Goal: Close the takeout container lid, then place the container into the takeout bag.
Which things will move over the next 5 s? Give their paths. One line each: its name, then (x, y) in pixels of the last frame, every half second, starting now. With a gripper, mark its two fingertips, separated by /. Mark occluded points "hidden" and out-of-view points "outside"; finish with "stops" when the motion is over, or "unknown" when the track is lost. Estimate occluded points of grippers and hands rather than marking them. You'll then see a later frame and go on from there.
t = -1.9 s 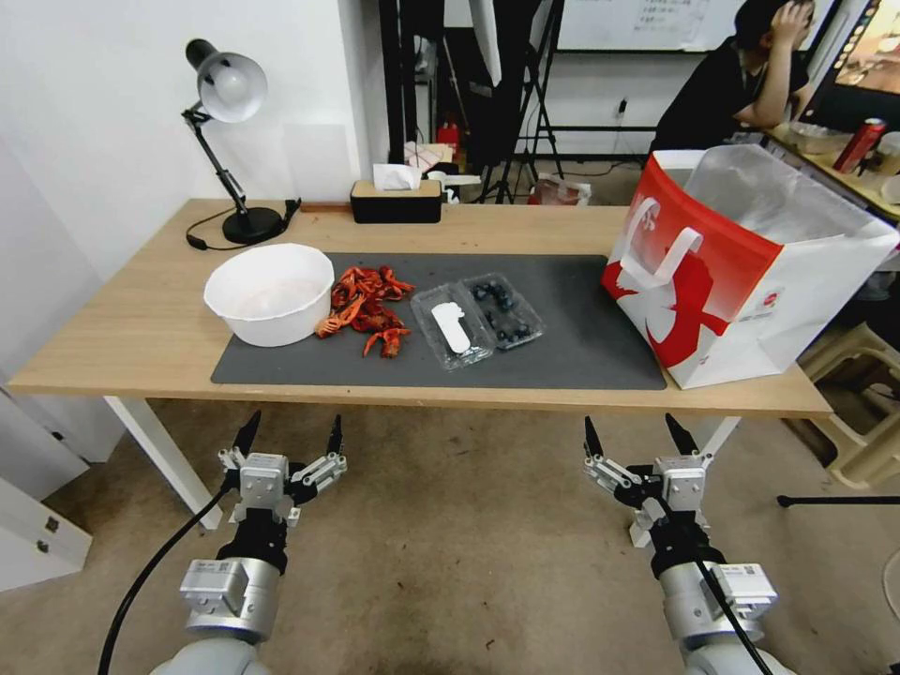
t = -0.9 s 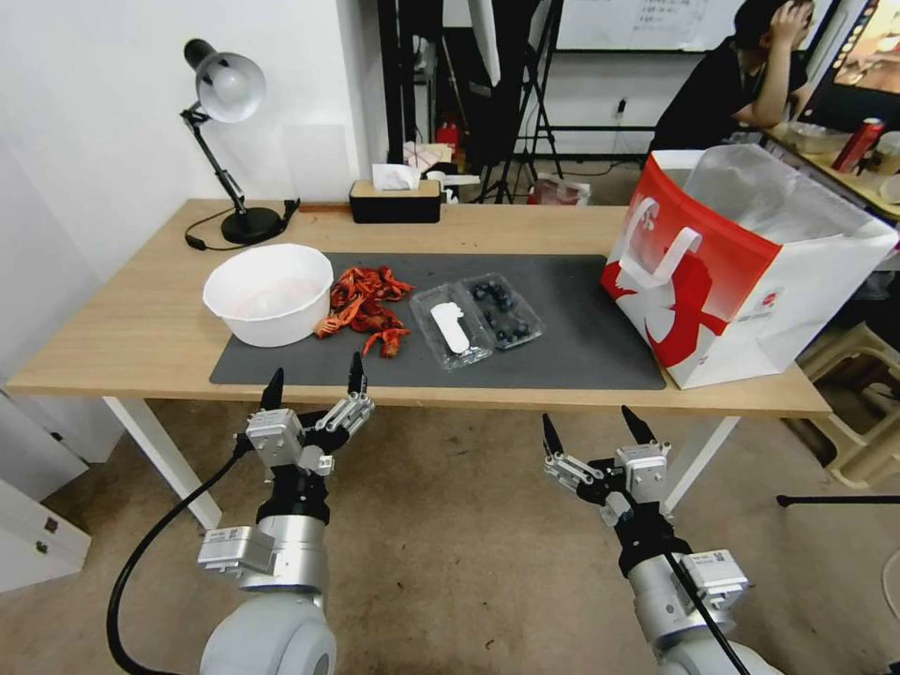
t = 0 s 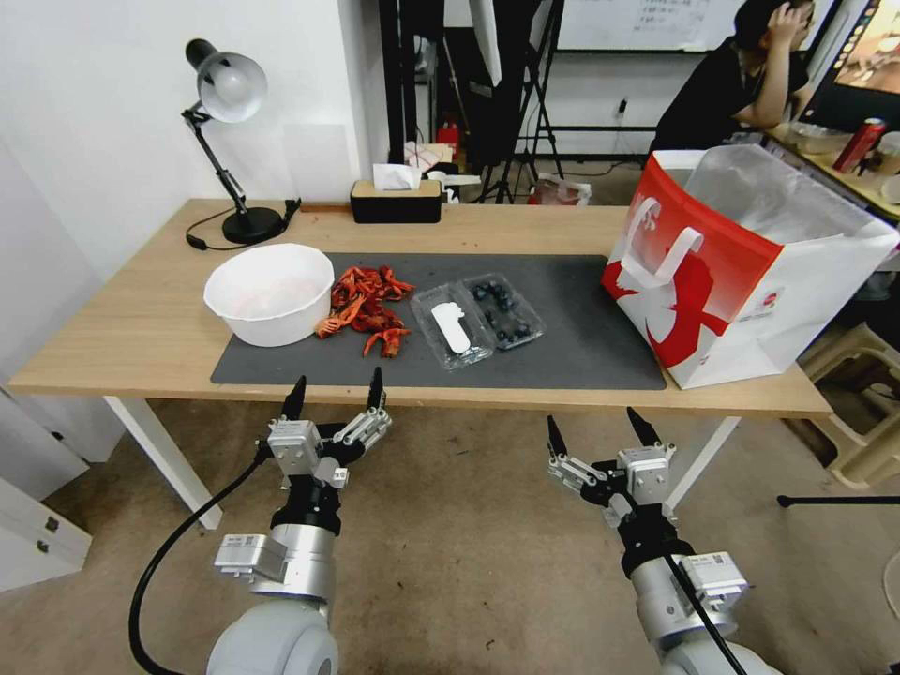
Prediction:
robot's left gripper: (309, 379)/(380, 371) (304, 389)/(374, 388) (301, 398)/(370, 400) (281, 399)/(351, 400) (281, 401)/(351, 403) stops
robot's right gripper: (627, 410)/(551, 419) (630, 391)/(554, 400) (619, 326)/(559, 328) (626, 291)/(567, 298) (585, 292)/(533, 307) (565, 295)/(517, 314) (560, 298)/(513, 316) (560, 303)/(513, 320) (569, 302)/(520, 319) (579, 304)/(529, 319) (588, 309)/(537, 322)

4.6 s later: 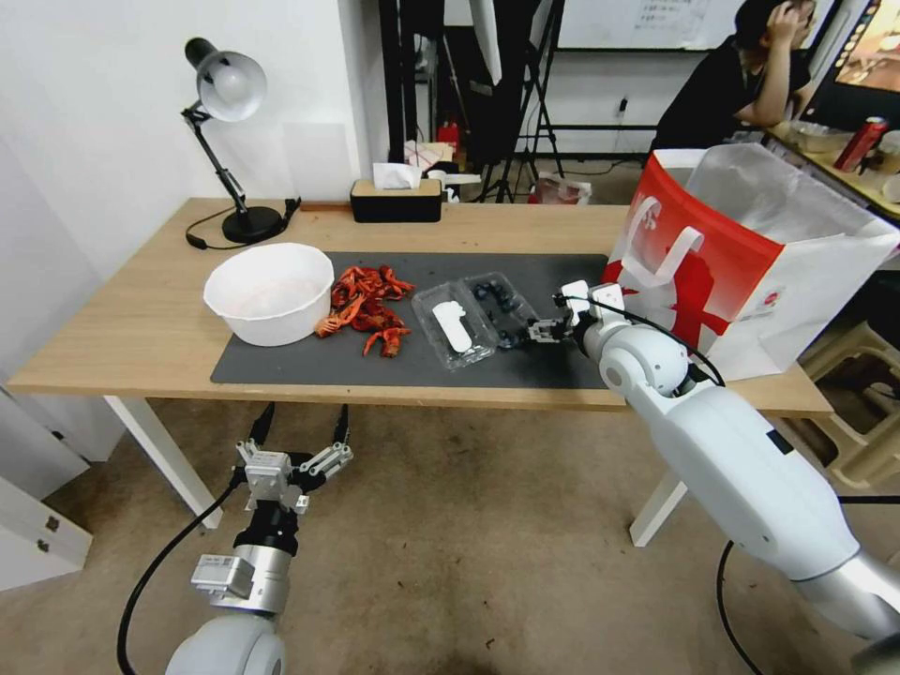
robot's left gripper: (277, 404)/(346, 407) (276, 404)/(346, 407) (274, 404)/(344, 406) (272, 404)/(343, 406) (271, 404)/(342, 406) (270, 403)/(341, 404) (281, 400)/(352, 401) (322, 399)/(386, 393) (434, 378)/(480, 351) (481, 351)/(521, 312) (504, 359)/(543, 319)
robot's right gripper: (580, 305)/(530, 320) (589, 309)/(538, 322) (596, 314)/(543, 325) (597, 320)/(543, 329) (598, 322)/(543, 331) (603, 289)/(544, 297) (655, 323)/(586, 332) (671, 421)/(601, 426) (664, 428)/(594, 435) (651, 431)/(581, 438) (648, 432)/(580, 438)

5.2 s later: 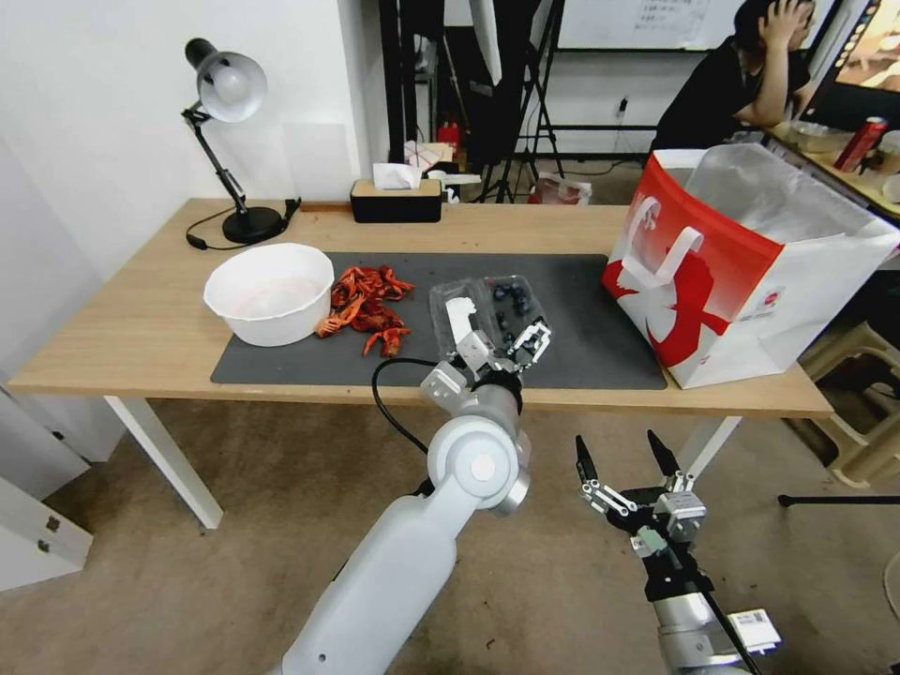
clear plastic blueberry container: (491, 318) (491, 318) (491, 318) (491, 317) (492, 312) (493, 306) (504, 301) (508, 297) (512, 293) stops
robot's left gripper: (505, 360)/(543, 320) (492, 362)/(529, 323) (486, 363)/(522, 324) (485, 362)/(519, 321) (487, 356)/(519, 315) (485, 338)/(516, 296) (490, 318)/(522, 278) (492, 309)/(526, 272) (502, 301)/(543, 271) (520, 297)/(565, 275) (546, 300)/(596, 286)

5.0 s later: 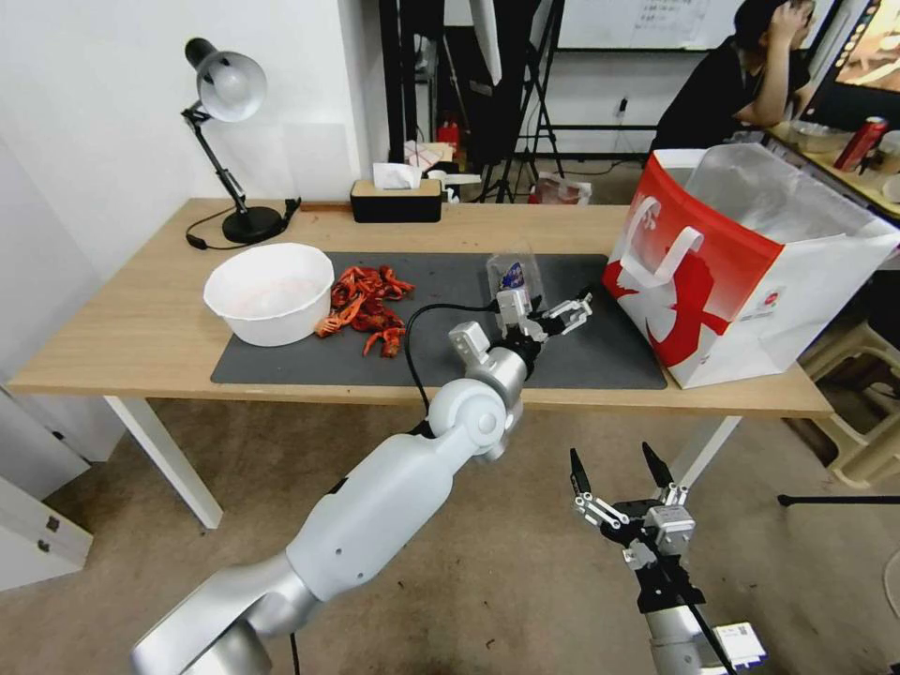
clear plastic blueberry container: (516, 292) (518, 293) (519, 294) (519, 297) (519, 297) (519, 297) (518, 297) (517, 297) (514, 288) (511, 274) (508, 260)
robot's left gripper: (546, 300)/(596, 286) (532, 302)/(559, 284) (534, 312)/(537, 311) (529, 315)/(529, 315) (521, 315)/(521, 315) (518, 315)/(518, 315) (516, 315)/(516, 315) (512, 312)/(512, 312) (510, 313)/(511, 313) (487, 283)/(487, 283) (380, 305)/(397, 299)
robot's right gripper: (642, 445)/(573, 452) (640, 448)/(572, 455) (638, 445)/(569, 453) (646, 399)/(589, 395) (616, 311)/(597, 273) (596, 268)/(568, 230) (566, 300)/(528, 273) (547, 311)/(522, 290) (537, 309)/(531, 303) (533, 292)/(533, 292) (525, 248)/(525, 248)

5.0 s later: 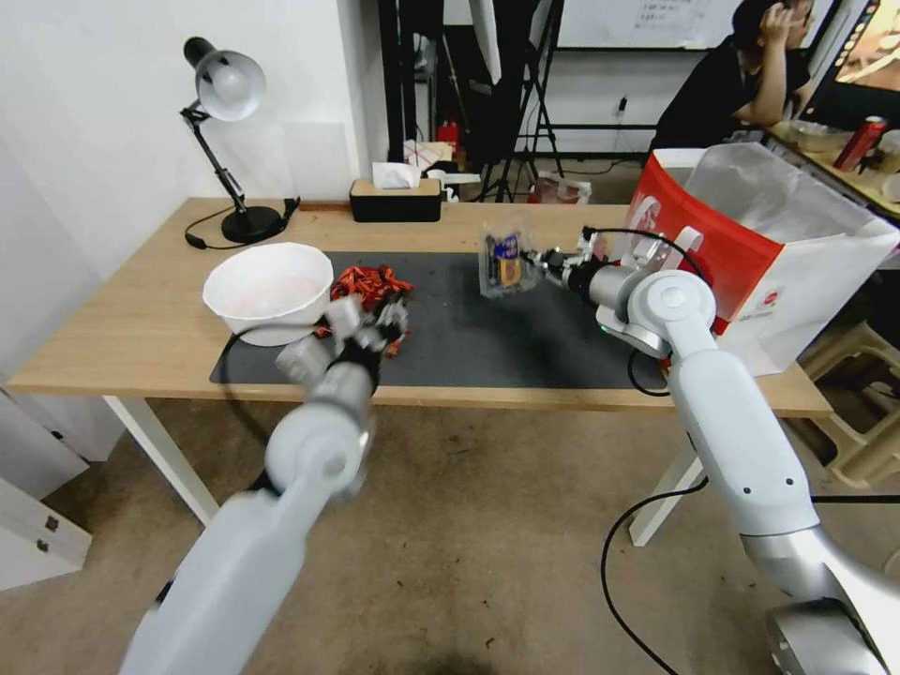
clear plastic blueberry container: (508, 260) (656, 130) (774, 118) hidden hidden hidden hidden hidden hidden hidden hidden
robot's left gripper: (380, 305)/(397, 299) (304, 364)/(361, 356) (289, 387)/(352, 382) (301, 398)/(364, 393) (297, 393)/(360, 388) (305, 400)/(369, 401) (292, 407)/(357, 407) (296, 424)/(360, 424) stops
robot's right gripper: (525, 248)/(525, 248) (659, 121)/(659, 121) (865, 84)/(865, 84) (775, 207)/(753, 199) (799, 142)/(737, 129) (703, 227)/(630, 246) (704, 377)/(632, 383) (683, 414)/(615, 413) stops

